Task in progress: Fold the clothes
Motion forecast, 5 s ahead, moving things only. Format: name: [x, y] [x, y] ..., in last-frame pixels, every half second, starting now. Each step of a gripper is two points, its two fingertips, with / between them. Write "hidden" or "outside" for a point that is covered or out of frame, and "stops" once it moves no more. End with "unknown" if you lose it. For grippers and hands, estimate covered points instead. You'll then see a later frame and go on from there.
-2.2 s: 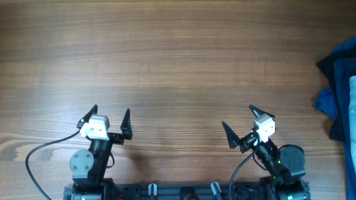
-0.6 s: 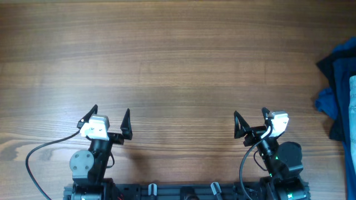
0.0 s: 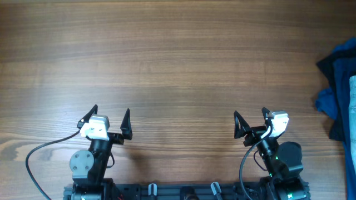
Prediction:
light blue denim shorts: [353, 119] [353, 119] [353, 119] [353, 119] [353, 119] [353, 119] [353, 119] [353, 119] [353, 119] [352, 116] [339, 107]
robot's left gripper: [98, 105]/[127, 109] [98, 105]/[127, 109] [98, 105]/[127, 109] [98, 105]/[127, 109] [121, 106]/[146, 121] [101, 98]/[131, 103] [101, 102]/[129, 100] [98, 77]/[125, 70] [104, 80]/[130, 74] [106, 89]/[132, 82] [105, 84]/[131, 77]
robot's right gripper: [236, 112]/[262, 109] [236, 112]/[262, 109] [236, 112]/[262, 109] [236, 112]/[261, 109] [224, 119]/[241, 113] [226, 110]/[250, 114] [243, 81]/[272, 86] [270, 56]/[302, 66] [351, 64]/outside [349, 75]/outside outside

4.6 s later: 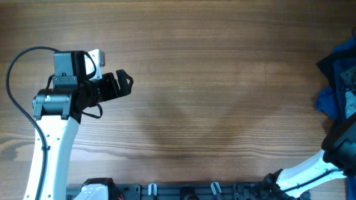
light blue denim shorts: [352, 116] [336, 104] [271, 96] [231, 93] [229, 93] [229, 93] [226, 97] [222, 102] [222, 105] [221, 114] [218, 119]
robot's left gripper: [106, 88]/[132, 81] [105, 84]/[131, 77] [85, 74]/[111, 64] [91, 79]/[111, 72] [137, 71]/[156, 67] [166, 73]/[167, 73] [150, 99]/[150, 99] [147, 117]/[147, 117] [153, 129]/[153, 129] [169, 155]/[169, 155] [136, 112]/[157, 107]
robot's right gripper: [355, 82]/outside outside [192, 50]/[194, 50] [204, 53]/[216, 55] [214, 59]/[231, 62] [240, 58]/[262, 64] [249, 55]/[276, 62] [264, 60]/[282, 67] [264, 69]/[281, 78] [270, 71]/[277, 76] [268, 73]/[271, 74]

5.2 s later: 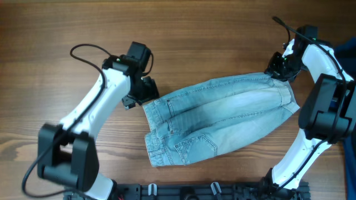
light blue denim shorts: [216, 119] [216, 119] [215, 90] [214, 61] [175, 117] [168, 97] [160, 77] [158, 74] [154, 76] [153, 77] [151, 77]
robot's left gripper: [136, 104]/[155, 97] [153, 109]/[154, 108] [143, 96]/[144, 96] [131, 70]/[132, 70] [66, 103]/[67, 103] [89, 35]/[90, 35] [64, 59]/[93, 50] [95, 101]/[113, 93] [106, 97]/[106, 97] [83, 92]/[88, 89] [83, 94]/[89, 91]
robot's right gripper: [265, 72]/[270, 75] [264, 73]/[270, 77] [261, 69]/[261, 69] [305, 29]/[306, 30] [344, 46]/[344, 46] [282, 2]/[283, 3] [246, 20]/[263, 29] [248, 50]/[267, 58] [241, 52]/[260, 58] [198, 103]/[213, 101] [180, 115]/[185, 115]

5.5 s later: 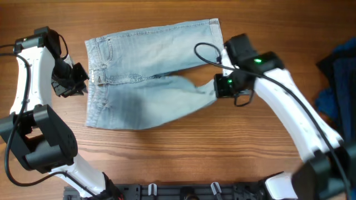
light blue denim shorts: [150, 77] [156, 81] [159, 80] [171, 78] [171, 78] [171, 78] [171, 79] [171, 79] [172, 81] [177, 69] [172, 63]
robot's left gripper: [85, 93]/[87, 92] [83, 93]/[89, 89] [80, 95]/[92, 88] [81, 96]/[95, 87] [105, 120]/[117, 112] [113, 133]/[121, 124] [117, 133]/[120, 129] [120, 131]/[120, 131] [122, 137]/[122, 137] [120, 124]/[120, 124] [105, 89]/[105, 89]
robot's right gripper: [218, 91]/[220, 91] [219, 90]/[239, 91] [223, 88]/[223, 88] [240, 76]/[263, 81] [244, 96]/[267, 107] [236, 108]/[257, 121] [237, 103]/[256, 116] [236, 119]/[249, 129] [246, 119]/[246, 119] [260, 79]/[261, 80] [228, 23]/[228, 23]

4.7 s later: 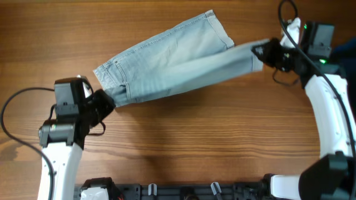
light blue denim shorts: [179, 64] [170, 62] [164, 62] [164, 61] [166, 62] [178, 66] [187, 69] [187, 69] [188, 70] [191, 74] [179, 76]
robot's left gripper: [110, 101]/[110, 101] [101, 80]/[102, 79] [88, 96]/[108, 79] [96, 114]/[116, 96] [97, 114]/[117, 96] [103, 102]/[121, 86] [123, 90]/[137, 76] [129, 77]/[139, 68] [135, 76]/[136, 76] [141, 81]/[142, 80] [106, 71]/[107, 71]
robot's right gripper: [253, 48]/[253, 48] [219, 26]/[219, 26] [220, 28]/[226, 38] [222, 46]/[234, 54] [238, 58]/[239, 58] [255, 70]/[263, 74] [218, 79]/[222, 80] [217, 83]/[222, 84] [218, 83]/[222, 84] [218, 83]/[222, 84] [231, 65]/[245, 69]

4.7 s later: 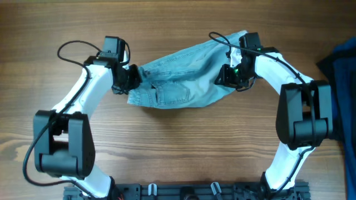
light blue denim shorts: [192, 75] [170, 76] [158, 78] [151, 80] [145, 82] [161, 81] [156, 87] [155, 94] [155, 95] [157, 97] [158, 98]
robot's left gripper: [136, 85]/[137, 84] [103, 59]/[104, 59] [108, 61]/[109, 61] [71, 85]/[72, 84] [88, 74]/[89, 73] [98, 78]/[99, 77] [94, 71]/[95, 71] [94, 92]/[95, 91] [93, 92]/[94, 92] [101, 104]/[102, 103] [103, 109]/[105, 107]
robot's right gripper: [216, 83]/[224, 85] [232, 63]/[247, 68] [233, 65]/[242, 67] [169, 72]/[169, 72] [188, 74]/[188, 74] [232, 88]/[233, 88] [211, 69]/[212, 69] [170, 96]/[170, 96] [157, 87]/[157, 87] [169, 97]/[169, 97] [153, 91]/[153, 91]

